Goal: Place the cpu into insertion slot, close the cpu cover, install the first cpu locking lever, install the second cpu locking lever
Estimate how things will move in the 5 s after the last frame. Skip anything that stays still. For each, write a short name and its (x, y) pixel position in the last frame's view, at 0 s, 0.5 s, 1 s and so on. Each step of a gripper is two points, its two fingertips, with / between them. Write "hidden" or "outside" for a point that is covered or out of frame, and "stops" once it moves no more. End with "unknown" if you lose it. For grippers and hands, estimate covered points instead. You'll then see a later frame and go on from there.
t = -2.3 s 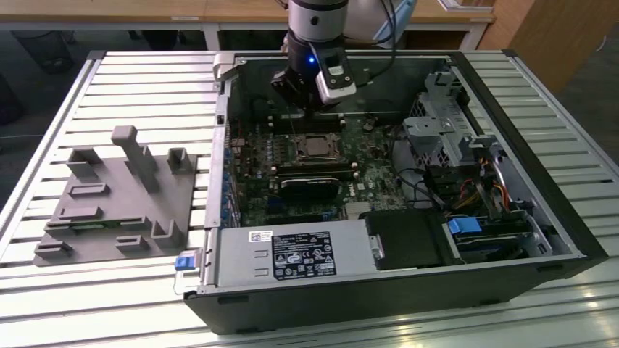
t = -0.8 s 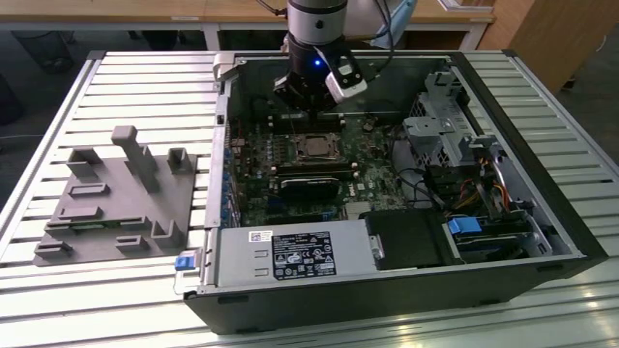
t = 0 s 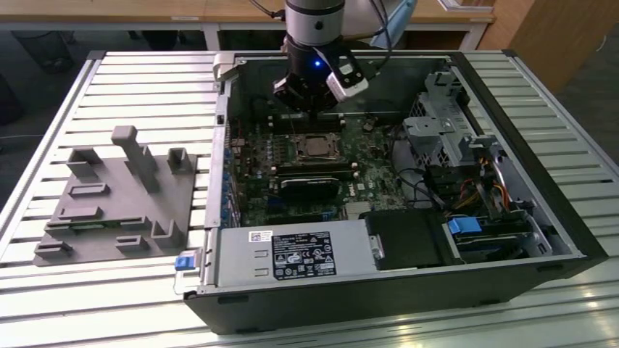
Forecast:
gripper: (317, 143)/(315, 143) (316, 143)/(314, 143) (312, 143)/(311, 144) (309, 143)/(308, 143) (307, 143)/(306, 143) (307, 143)/(305, 143) (305, 143)/(303, 143) (299, 144)/(298, 144) (295, 144)/(293, 144) (290, 144)/(289, 144) (288, 142)/(287, 142)

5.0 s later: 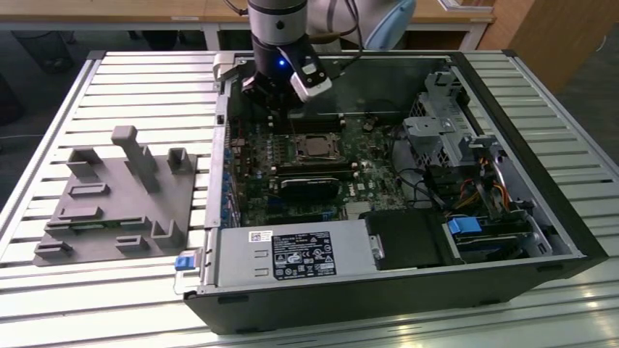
metal CPU locking lever: (291, 122) (291, 122) (292, 122) (293, 121) (294, 121) (295, 121) (296, 121) (300, 122) (305, 123) stops
gripper: (288, 142)/(287, 142) (287, 139)/(286, 139) (286, 136)/(284, 137) (286, 136)/(284, 136) (287, 136)/(286, 136) (291, 136)/(289, 136) (295, 136)/(294, 136) (302, 135)/(301, 136) (310, 135)/(309, 135) stops

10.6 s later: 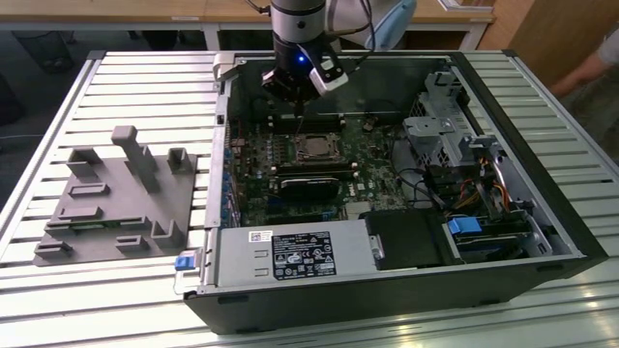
gripper: (304, 130)/(302, 130) (302, 129)/(300, 129) (300, 127)/(299, 127) (297, 127)/(296, 127) (297, 128)/(295, 128) (297, 129)/(295, 130) (298, 130)/(297, 130) (304, 130)/(303, 130) (309, 130)/(308, 130) (313, 130)/(312, 130) (316, 131)/(315, 131)

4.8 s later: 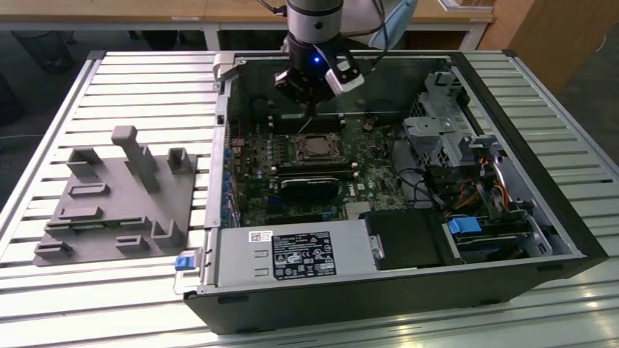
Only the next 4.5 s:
gripper: (315, 131)/(314, 131) (318, 133)/(317, 133) (322, 135)/(320, 135) (325, 137)/(323, 137) (325, 138)/(324, 138) (327, 139)/(326, 140) (328, 142)/(326, 143) stops

